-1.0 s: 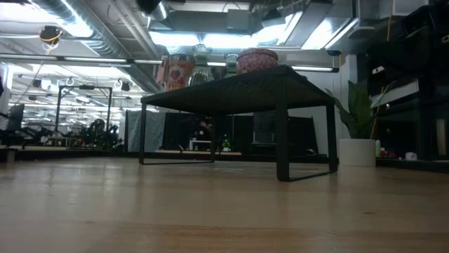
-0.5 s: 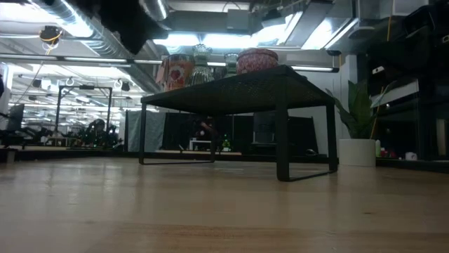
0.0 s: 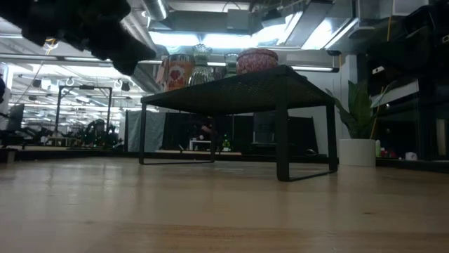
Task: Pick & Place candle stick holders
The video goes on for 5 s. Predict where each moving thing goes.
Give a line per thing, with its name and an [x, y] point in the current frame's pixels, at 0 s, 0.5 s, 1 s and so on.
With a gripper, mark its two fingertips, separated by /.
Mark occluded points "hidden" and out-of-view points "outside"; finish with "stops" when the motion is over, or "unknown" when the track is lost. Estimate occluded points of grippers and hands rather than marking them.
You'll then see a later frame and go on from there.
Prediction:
robot's left gripper: [155, 54]/[155, 54] [139, 64]/[139, 64] [130, 59]/[130, 59] [121, 65]/[121, 65] [112, 70]/[112, 70] [109, 64]/[109, 64] [108, 54]/[108, 54] [107, 50]/[106, 50] stops

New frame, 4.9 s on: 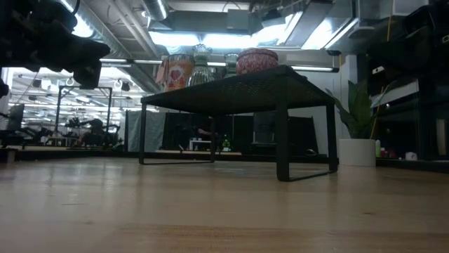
robot's right gripper: [371, 43]/[369, 44] [371, 43]/[369, 44] [374, 40]/[373, 41] [361, 53]/[360, 54] stops

